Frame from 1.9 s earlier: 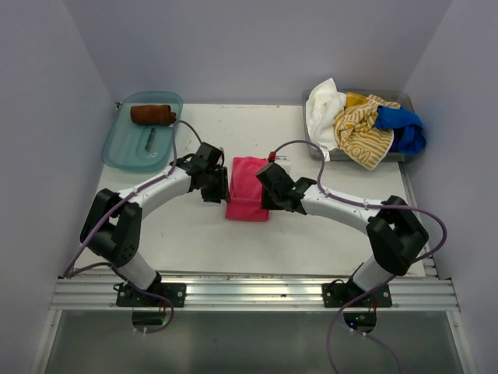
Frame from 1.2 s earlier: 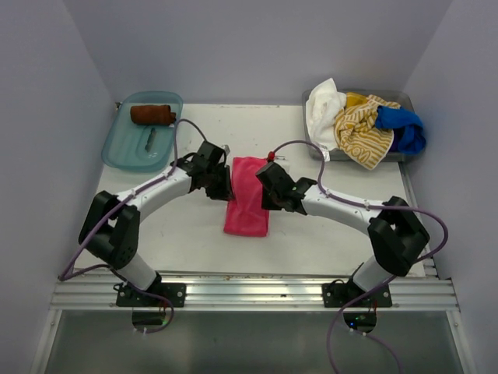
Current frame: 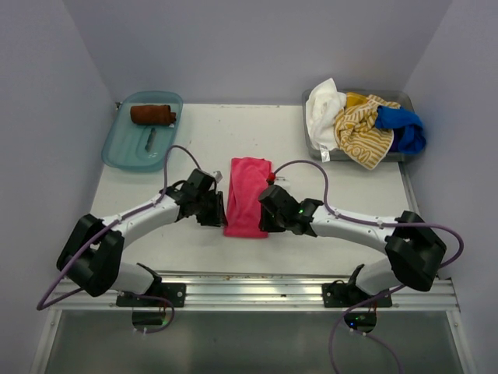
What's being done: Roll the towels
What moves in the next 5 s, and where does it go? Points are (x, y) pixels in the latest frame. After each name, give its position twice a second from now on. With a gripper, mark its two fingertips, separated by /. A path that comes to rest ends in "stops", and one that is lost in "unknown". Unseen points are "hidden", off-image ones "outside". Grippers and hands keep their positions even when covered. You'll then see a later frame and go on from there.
pink towel: (248, 198) (248, 198) (248, 198) (250, 193) (250, 189) (250, 188) (250, 188) (250, 188) (250, 188) (250, 197) (252, 203)
robot's left gripper: (221, 224)/(227, 224) (222, 236)/(229, 236) (226, 235)/(226, 235) (230, 212)/(230, 212) (230, 205)/(230, 205) (224, 204)/(230, 203) (235, 200)/(237, 199) (240, 206)/(241, 205) (238, 205)/(239, 205) (227, 219)/(228, 219) (228, 221)/(229, 221)
robot's right gripper: (260, 226)/(267, 226) (261, 236)/(270, 236) (264, 236)/(264, 236) (266, 223)/(266, 223) (269, 205)/(269, 205) (267, 204)/(267, 204) (267, 205)/(267, 205) (265, 201)/(271, 200) (261, 204)/(263, 204) (255, 224)/(257, 223) (243, 227)/(254, 223)

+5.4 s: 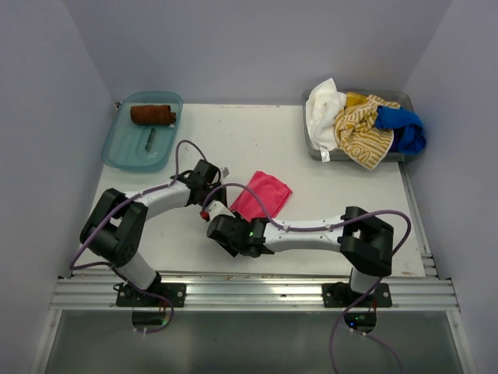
robot's left gripper: (229, 220)/(230, 220) (229, 220)/(230, 220) (222, 209)/(226, 208) (212, 212)/(226, 207) (217, 223)/(231, 217) (225, 222)/(225, 222) (224, 222)/(224, 222) (222, 222)/(222, 222) (222, 223)/(222, 223) (217, 221)/(221, 218) (215, 209)/(221, 206)
robot's right gripper: (232, 242)/(242, 230) (233, 237)/(240, 228) (237, 231)/(237, 231) (235, 230)/(235, 230) (231, 229)/(231, 229) (234, 234)/(244, 228) (234, 244)/(244, 236) (225, 237)/(236, 225) (230, 238)/(235, 233) (233, 230)/(233, 230) (236, 228)/(236, 228)

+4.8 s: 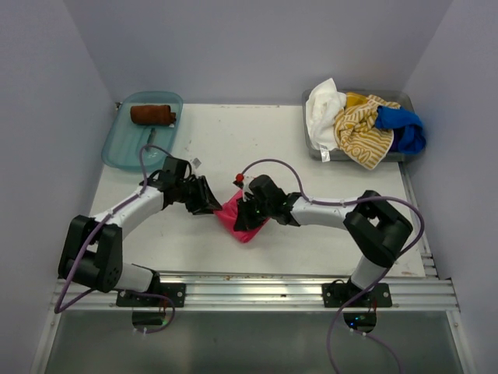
robot's left gripper: (216, 211)/(221, 208) (215, 210)/(221, 207) (205, 211)/(222, 205) (216, 218)/(219, 217) (209, 219)/(222, 215) (213, 209)/(218, 208) (220, 218)/(220, 218) (227, 220)/(227, 220) (232, 219)/(232, 219) (239, 221)/(239, 221) (239, 221)/(239, 221)
robot's right gripper: (235, 228)/(235, 228) (236, 232)/(236, 232) (236, 232)/(236, 232) (236, 232)/(236, 231) (236, 233)/(236, 233) (234, 231)/(234, 231) (235, 231)/(235, 231) (235, 229)/(236, 229) (237, 229)/(237, 229) (248, 225)/(255, 224) (243, 229)/(245, 228)

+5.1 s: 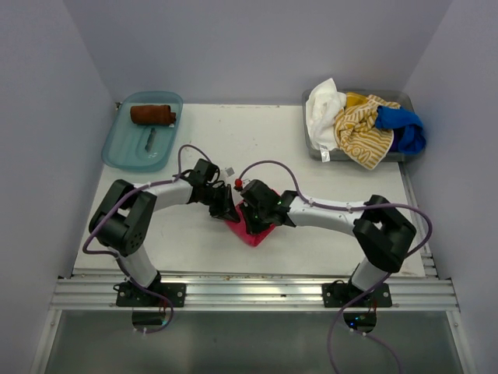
robot's left gripper: (239, 221)/(239, 221) (234, 218)/(234, 218) (233, 216)/(233, 216) (219, 212)/(230, 209) (223, 220)/(235, 215) (233, 217)/(233, 217) (231, 218)/(231, 218) (230, 219)/(230, 219) (225, 219)/(228, 217) (209, 220)/(222, 209) (209, 221)/(225, 211)
robot's right gripper: (248, 231)/(249, 230) (246, 231)/(246, 230) (244, 230)/(245, 229) (244, 230)/(244, 230) (243, 230)/(244, 229) (245, 229)/(252, 226) (244, 233)/(256, 224) (238, 239)/(247, 227) (241, 230)/(242, 229) stops

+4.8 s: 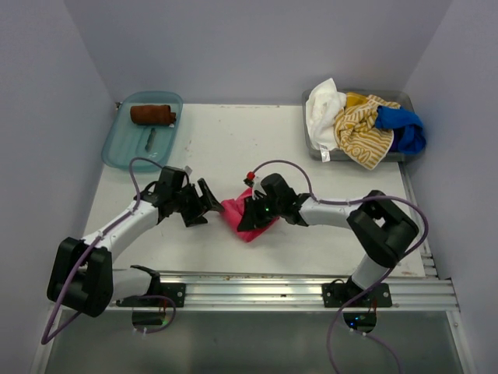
pink towel: (251, 213) (251, 214) (252, 214) (252, 214) (252, 214) (252, 214) (247, 212) (241, 211) stops
robot's left gripper: (208, 220)/(223, 209) (220, 217)/(231, 211) (233, 208)/(242, 204) (239, 206)/(247, 202) (240, 206)/(248, 202) (240, 206)/(248, 202) (239, 206)/(249, 200) (217, 200)/(236, 191) (209, 217)/(229, 208) (221, 213)/(235, 206) (228, 212)/(235, 208)
robot's right gripper: (239, 230)/(241, 229) (241, 229)/(242, 229) (244, 230)/(246, 230) (251, 224)/(259, 226) (242, 229)/(254, 218) (243, 233)/(253, 220) (247, 227)/(248, 225) (242, 223)/(243, 222) (238, 221)/(240, 221) (241, 221)/(242, 221) (247, 216)/(259, 211)

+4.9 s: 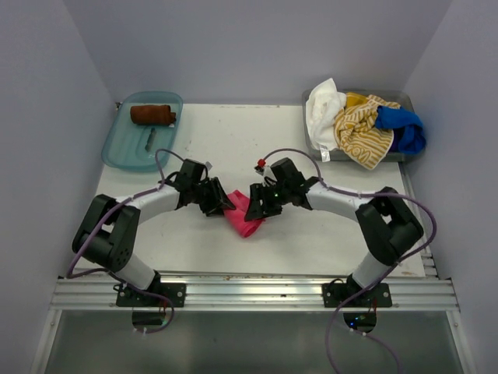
pink towel: (243, 213) (242, 213) (242, 212) (240, 210) (234, 207) (235, 206) (231, 210) (230, 210) (227, 205) (225, 200) (223, 196)
robot's left gripper: (228, 212)/(234, 208) (228, 213)/(235, 208) (228, 213)/(234, 208) (225, 213)/(234, 205) (218, 207)/(233, 197) (215, 213)/(233, 202) (220, 216)/(236, 206) (219, 215)/(235, 204) (219, 212)/(234, 202) (227, 207)/(228, 206) (215, 187)/(218, 185)
robot's right gripper: (245, 219)/(255, 217) (235, 228)/(245, 214) (236, 229)/(244, 215) (239, 218)/(240, 217) (235, 214)/(236, 213) (238, 211)/(240, 210) (235, 215)/(237, 215) (234, 214)/(235, 214) (235, 212)/(235, 213) (236, 208)/(246, 212) (265, 198)/(280, 198)

